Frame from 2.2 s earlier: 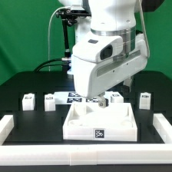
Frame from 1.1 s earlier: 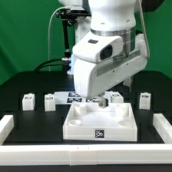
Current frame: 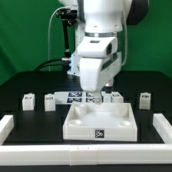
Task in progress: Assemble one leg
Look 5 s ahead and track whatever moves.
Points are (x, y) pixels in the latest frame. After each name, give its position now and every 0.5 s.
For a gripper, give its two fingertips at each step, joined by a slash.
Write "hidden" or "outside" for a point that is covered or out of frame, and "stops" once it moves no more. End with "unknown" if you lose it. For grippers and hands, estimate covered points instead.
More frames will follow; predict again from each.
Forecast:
white square tabletop: (100, 122) (100, 122) (99, 123) (98, 124) (98, 124) (113, 127) (127, 130) stops
gripper: (100, 103)/(107, 94) (100, 108)/(102, 98) (100, 116)/(102, 105) (101, 111)/(101, 110) (101, 111)/(101, 110) (114, 115)/(114, 114) (122, 119)/(121, 118) (123, 124)/(120, 113) (123, 124)/(119, 113) (123, 104)/(126, 96) (123, 101)/(132, 94)

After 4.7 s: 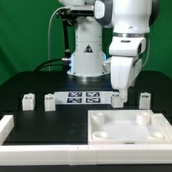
white table leg with markers: (145, 101) (145, 101) (145, 101) (145, 101) (145, 101) (145, 101) (145, 101) (145, 101) (145, 100) (141, 94) (144, 80)
gripper: (125, 101)/(130, 94) (120, 101)/(135, 94) (125, 96)/(148, 95) (135, 94)/(159, 95) (131, 93)/(154, 95) (130, 92)/(153, 94) (134, 93)/(157, 95) (135, 100)/(158, 101) (141, 100)/(151, 100) (137, 96)/(147, 96) (140, 75)/(151, 76)

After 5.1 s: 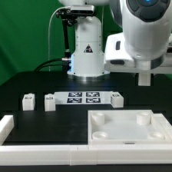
white table leg with markers: (144, 77) (149, 81) (147, 83) (155, 88) (157, 96) (156, 103) (155, 110) (157, 111) (156, 116) (154, 117) (154, 117)
gripper: (139, 75)/(151, 76) (143, 79)/(155, 79) (139, 79)/(152, 78) (147, 82)/(161, 80) (149, 91)/(164, 89) (144, 100)/(159, 98) (146, 105)/(160, 103) (149, 106)/(163, 105) (147, 112)/(161, 111) (147, 113)/(161, 112) (138, 115)/(170, 111)

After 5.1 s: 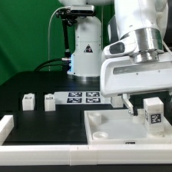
white table leg with markers: (154, 117) (154, 117) (154, 117) (154, 117) (155, 117) (158, 117) (158, 117) (159, 117) (158, 117) stops
gripper: (138, 115)/(169, 111) (138, 116)/(169, 112) (140, 113)/(170, 110) (137, 113)/(164, 112) (145, 114)/outside (148, 110)/outside (143, 117)/outside (152, 117)/(165, 114) (151, 116)/(166, 115) (151, 113)/(164, 118) (151, 113)/(162, 119)

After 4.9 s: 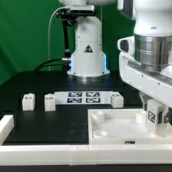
gripper: (152, 113)/(162, 119) (142, 112)/outside (139, 115)/outside (140, 117)/(170, 113) (148, 116)/(163, 114) (149, 114)/(164, 116) (152, 112)/(163, 118) (150, 111)/(168, 121) (143, 113)/outside (141, 117)/outside (147, 117)/(165, 114)

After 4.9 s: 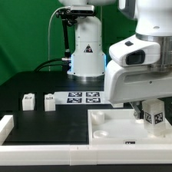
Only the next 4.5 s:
gripper: (144, 118)/(168, 114) (149, 116)/(164, 116) (151, 114)/(163, 119) (149, 113)/(166, 121) (142, 114)/outside (140, 117)/outside (144, 118)/(162, 115) (146, 117)/(161, 116) (150, 116)/(164, 120) (148, 113)/(169, 122)

